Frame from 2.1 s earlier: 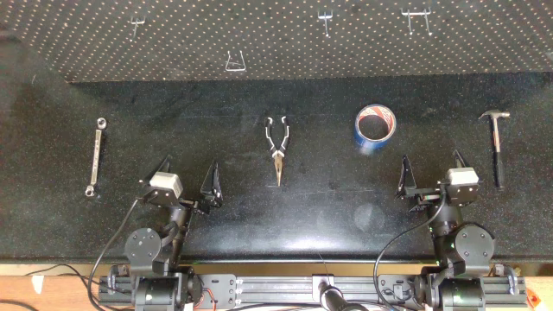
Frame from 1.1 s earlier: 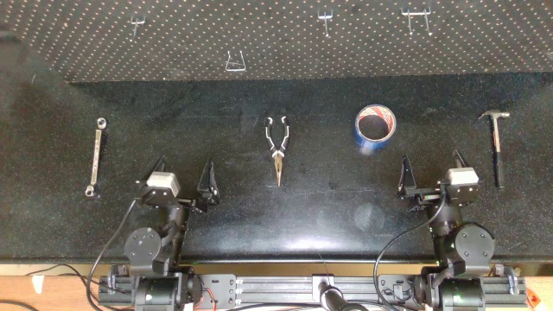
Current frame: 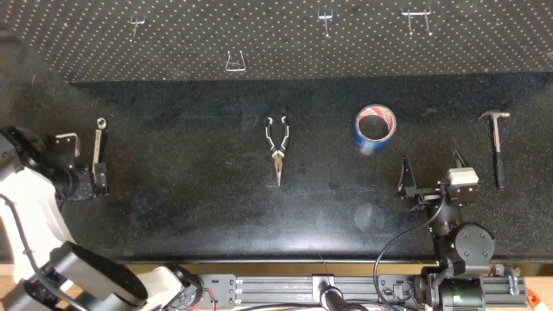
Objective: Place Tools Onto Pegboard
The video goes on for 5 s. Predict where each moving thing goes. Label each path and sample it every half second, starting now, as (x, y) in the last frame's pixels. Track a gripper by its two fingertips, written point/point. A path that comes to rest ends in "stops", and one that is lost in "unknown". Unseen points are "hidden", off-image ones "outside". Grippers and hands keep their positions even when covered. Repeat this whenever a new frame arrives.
silver box-end wrench: (96, 157) (96, 157) (96, 157) (96, 157) (96, 157) (97, 157) (98, 157) (92, 162) (117, 133) (143, 105) (154, 88)
left gripper: (69, 175)/(115, 175) (75, 159)/(118, 156) (79, 157)/(119, 155) (83, 155)/(119, 154) (86, 154)/(119, 153) (91, 154)/(111, 154) (96, 155)/(102, 155) (89, 159)/(95, 159) (114, 135)/(120, 135) (139, 111)/(145, 112) (151, 96)/(157, 97)

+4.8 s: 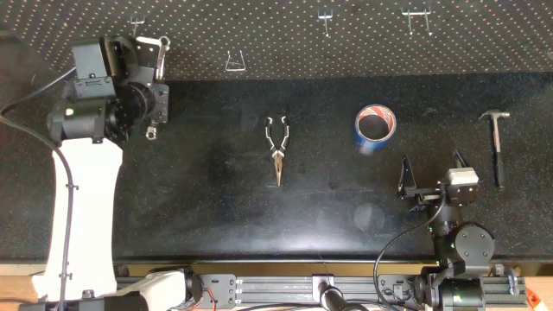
silver box-end wrench: (158, 88) (149, 87) (140, 86) (130, 85) (134, 80) (137, 76) (140, 69) (150, 53) stops
left gripper: (154, 97)/(160, 98) (146, 96)/(152, 96) (138, 94)/(144, 94) (130, 93)/(137, 92) (133, 89)/(139, 88) (136, 84)/(142, 83) (139, 76)/(145, 75) (125, 94)/(162, 92) (123, 139)/(174, 134) (164, 136)/(216, 128) (213, 133)/(263, 122)

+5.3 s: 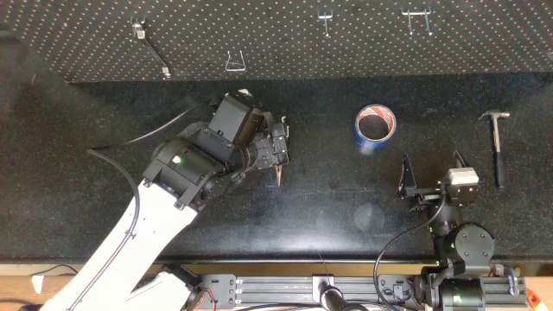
left gripper: (240, 143)/(288, 131) (244, 143)/(291, 130) (253, 137)/(300, 134) (259, 132)/(306, 131) (258, 131)/(303, 125) (256, 133)/(298, 127) (259, 136)/(302, 133) (262, 136)/(299, 134) (263, 135)/(293, 133) (265, 135)/(289, 133) (268, 134)/(284, 133)

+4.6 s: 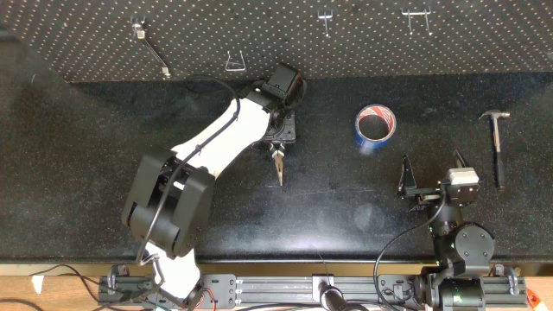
black and white needle-nose pliers: (277, 149) (277, 149) (262, 148) (248, 140) (242, 124) hidden hidden hidden hidden hidden hidden
left gripper: (268, 134)/(284, 133) (268, 134)/(284, 133) (254, 131)/(271, 131) (240, 122)/(258, 123) (227, 89)/(244, 88) (219, 55)/(237, 54) (223, 47)/(241, 46) (224, 51)/(242, 50) (218, 52)/(249, 51) (195, 88)/(241, 86) (166, 148)/(218, 145)

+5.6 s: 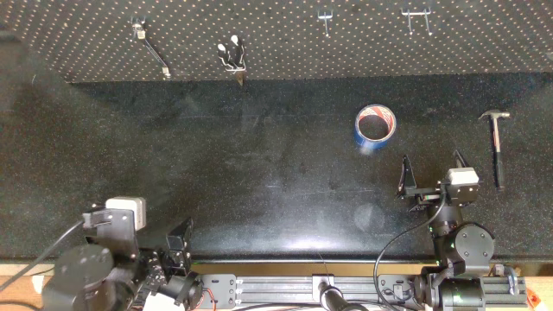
left gripper: (130, 219)/(191, 217) (151, 183)/(202, 177) (164, 157)/(211, 158) (151, 159)/(199, 156) stops
right gripper: (405, 155)/(455, 149) (405, 155)/(455, 149) (405, 155)/(455, 149) (405, 155)/(455, 149) (405, 155)/(455, 149) (411, 149)/(462, 145) (451, 125)/(505, 123) (385, 91)/(437, 95) (359, 123)/(408, 125) (350, 131)/(396, 130) (341, 128)/(384, 125)

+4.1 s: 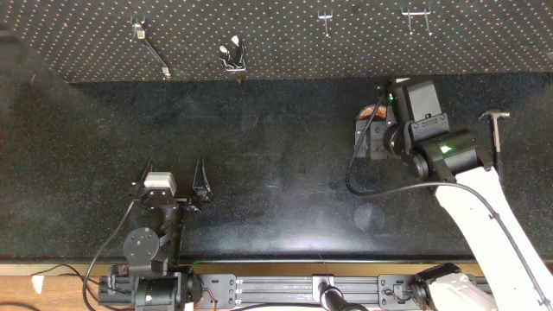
blue tape roll: (374, 127) (374, 127) (374, 127) hidden hidden hidden (343, 73) (333, 48) (326, 37) (324, 35) (326, 32)
right gripper: (357, 133)/(405, 134) (348, 130)/(393, 129) (339, 127)/(382, 124) (337, 123)/(371, 119) (340, 118)/(362, 115) (343, 113)/(353, 111) (325, 78)/(330, 77) (317, 56)/(322, 55) (309, 46)/(314, 46) (305, 45)/(312, 44) (302, 45)/(320, 42)

